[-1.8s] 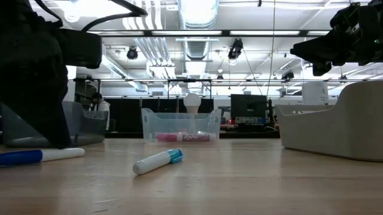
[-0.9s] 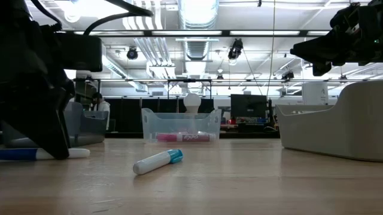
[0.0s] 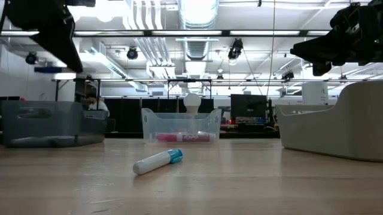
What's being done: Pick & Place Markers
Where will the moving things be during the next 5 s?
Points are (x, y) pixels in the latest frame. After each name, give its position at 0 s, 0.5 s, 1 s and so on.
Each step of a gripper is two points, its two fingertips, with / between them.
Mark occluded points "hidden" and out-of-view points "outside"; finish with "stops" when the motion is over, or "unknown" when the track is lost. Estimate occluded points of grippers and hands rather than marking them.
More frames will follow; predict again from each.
white marker with dark blue cap: (60, 70) (64, 80) (51, 106) (47, 134) (47, 140) stops
white marker with teal cap: (158, 161) (158, 161) (158, 161) (158, 161) (158, 161) (158, 161) (158, 161) (158, 161) (156, 161) (148, 159) (134, 156)
robot's left gripper: (81, 72)/(81, 73) (84, 70)/(84, 70) (62, 110)/(63, 111) (67, 108)/(68, 110) (96, 84)/(99, 81) (110, 75)/(111, 61) (130, 110)/(133, 96) (162, 128)/(168, 116) (162, 138)/(169, 131) (162, 153)/(170, 149) (139, 164)/(141, 167)

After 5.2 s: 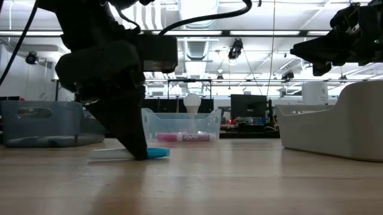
white marker with teal cap: (129, 154) (99, 139) (85, 93) (77, 85) (73, 100) (67, 139) stops
robot's left gripper: (136, 165)/(136, 167) (113, 141)/(112, 143) (96, 79)/(96, 80) (80, 91)/(81, 92) (77, 105)/(79, 105) (80, 99)/(82, 100) (120, 74)/(120, 74) (114, 38)/(114, 38) (63, 5)/(62, 5) outside (45, 38)/(45, 38)

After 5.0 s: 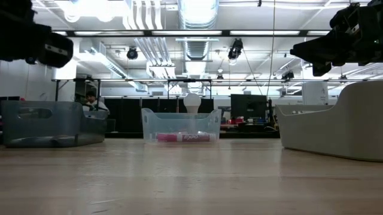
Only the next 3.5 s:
robot's left gripper: (45, 38)/(45, 38) (52, 46)/(52, 46) stops

